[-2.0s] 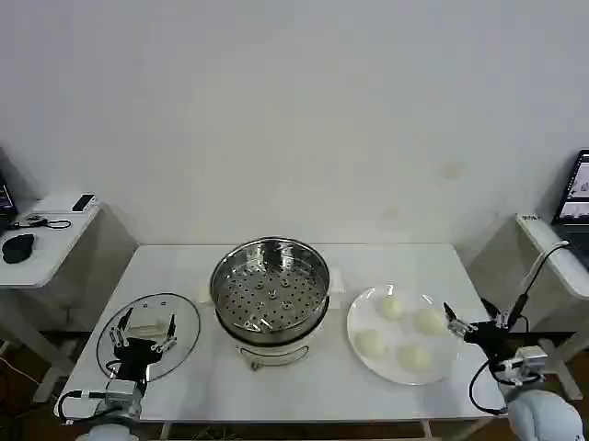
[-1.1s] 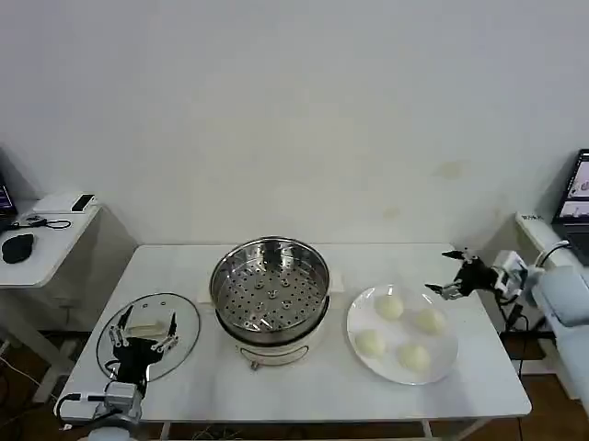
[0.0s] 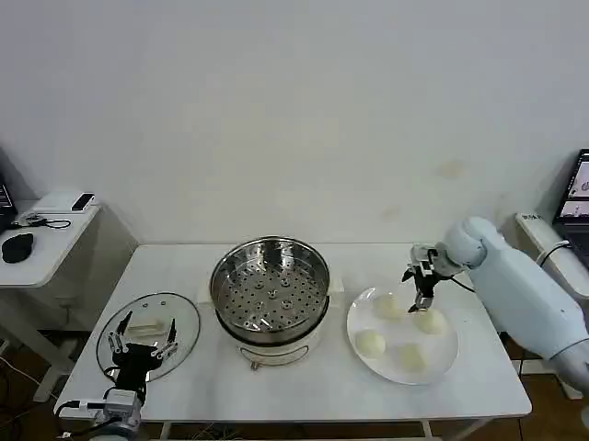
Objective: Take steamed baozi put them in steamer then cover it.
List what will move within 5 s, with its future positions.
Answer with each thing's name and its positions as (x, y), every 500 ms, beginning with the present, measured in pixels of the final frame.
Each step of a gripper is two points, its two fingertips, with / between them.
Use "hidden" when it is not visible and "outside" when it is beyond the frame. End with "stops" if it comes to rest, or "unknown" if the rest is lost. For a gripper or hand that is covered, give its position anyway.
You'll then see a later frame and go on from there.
white baozi: (390, 307) (390, 307) (390, 307) (390, 307) (391, 303) (388, 287) (355, 247) (314, 228) (293, 240) (272, 252) (265, 261)
robot's left gripper: (137, 308)/(175, 315) (139, 313)/(176, 320) (140, 316)/(177, 322) (140, 317)/(177, 324) (140, 318)/(177, 324) (142, 318)/(179, 324) (137, 318)/(174, 325) (138, 322)/(175, 329) (140, 329)/(177, 336) (140, 331)/(176, 338) (139, 333)/(175, 340)
robot's right gripper: (403, 314)/(398, 288) (394, 323)/(390, 298) (390, 321)/(386, 296) (386, 321)/(383, 299) (388, 319)/(386, 299) (385, 300)/(383, 279) (345, 256)/(342, 233) (307, 240)/(298, 217) (291, 253)/(270, 238) (283, 263)/(259, 256) (275, 272)/(251, 266)

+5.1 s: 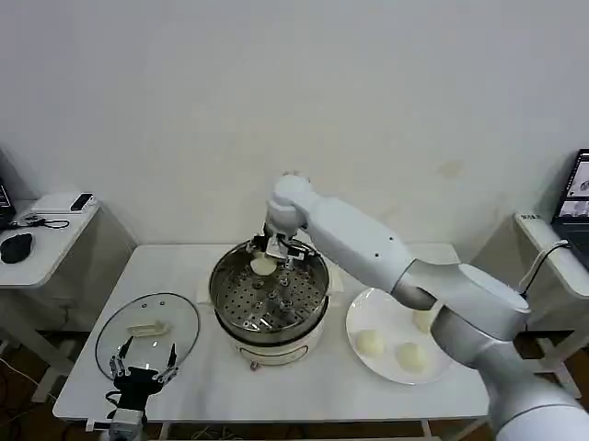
robot's right gripper: (274, 273)/(250, 267) (272, 273)/(249, 267) (275, 272)/(248, 264) (274, 256)/(247, 240) (305, 244)/(290, 215) (347, 278)/(341, 249) (357, 319)/(352, 291) (362, 344)/(357, 317) (370, 356)/(364, 328) (371, 362)/(364, 335) (369, 357)/(364, 336)

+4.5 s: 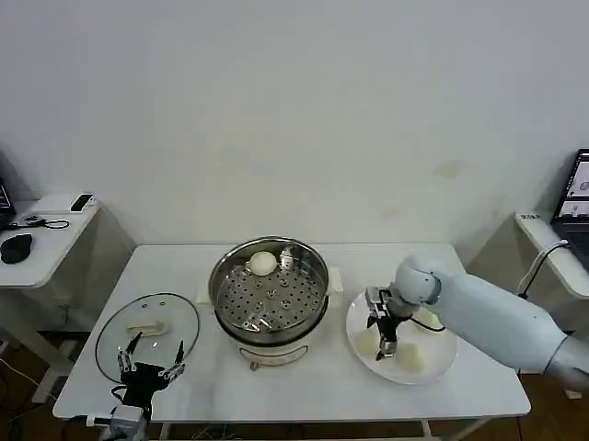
white baozi: (370, 343) (371, 341) (374, 331) (361, 304) (318, 269) (275, 268) (249, 284) (240, 288) (237, 288) stops
robot's right gripper: (371, 362)/(364, 335) (369, 357)/(364, 336) (374, 352)/(369, 331) (379, 305)/(375, 284) (325, 268)/(322, 246) (268, 286)/(263, 264) (246, 304)/(242, 283) (240, 303)/(236, 282) (235, 305)/(231, 278) (242, 298)/(238, 270) (299, 272)/(292, 242)

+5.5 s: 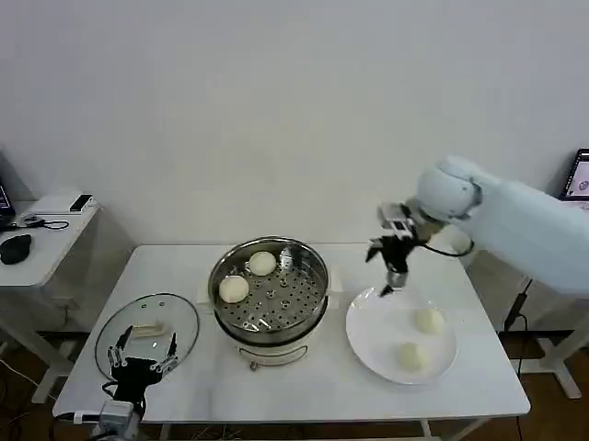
white baozi: (412, 356) (412, 356) (412, 356) (412, 356) (412, 356) (412, 356) (413, 352) (403, 320) (366, 270) (312, 257) (288, 281)
robot's right gripper: (377, 302)/(366, 272) (409, 345)/(396, 316) (415, 369)/(401, 340) (415, 374)/(401, 346) (415, 374)/(402, 346) (413, 372)/(402, 349) (413, 371)/(403, 349) (409, 340)/(399, 318) (364, 273)/(353, 251) (313, 273)/(294, 255) (294, 297)/(271, 285)

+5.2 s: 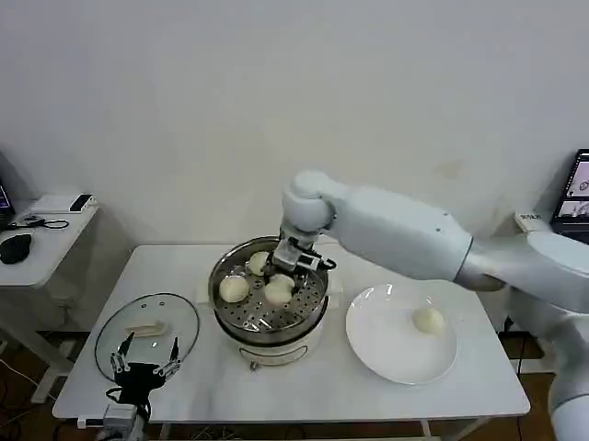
white baozi: (279, 290) (268, 300) (265, 307) stops
robot's left gripper: (139, 330)/(177, 334) (141, 328)/(179, 333) (141, 329)/(179, 333) (142, 329)/(179, 334) (140, 322)/(178, 326) (147, 322)/(184, 327) (152, 328)/(188, 334) stops
robot's right gripper: (289, 304)/(265, 294) (278, 313)/(253, 306) (278, 322)/(247, 313) (275, 315)/(244, 304) (308, 276)/(288, 251) (386, 285)/(378, 257) (414, 313)/(408, 286) (419, 324)/(414, 298) (423, 330)/(417, 304) (425, 335)/(420, 308) (429, 335)/(423, 309)

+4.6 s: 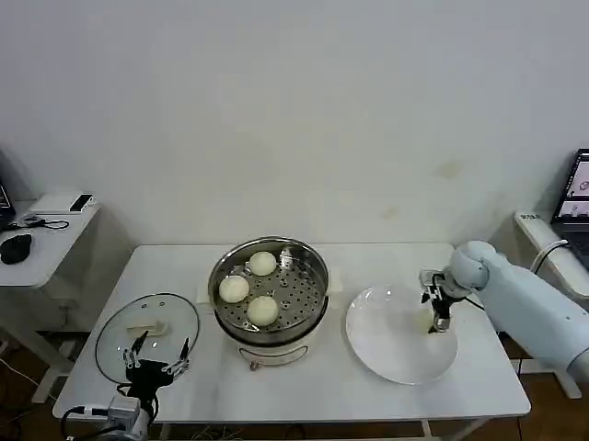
white baozi: (429, 321) (429, 321) (429, 321) (429, 315) (410, 289) (364, 257) (316, 251) (297, 260) (295, 272) (293, 281) (293, 282)
robot's left gripper: (152, 329)/(188, 334) (153, 328)/(189, 334) (154, 329)/(189, 334) (153, 329)/(189, 334) (152, 326)/(188, 332) (150, 327)/(186, 333) (143, 320)/(180, 325) (143, 317)/(181, 322) (146, 316)/(183, 321) (146, 318)/(183, 323) (140, 318)/(178, 322)
robot's right gripper: (425, 334)/(420, 308) (428, 336)/(423, 310) (426, 335)/(421, 312) (426, 332)/(422, 311) (414, 307)/(410, 285) (357, 271)/(353, 247) (307, 263)/(302, 239) (290, 286)/(285, 264) (291, 294)/(285, 273) (291, 295)/(285, 269) (284, 274)/(282, 245)

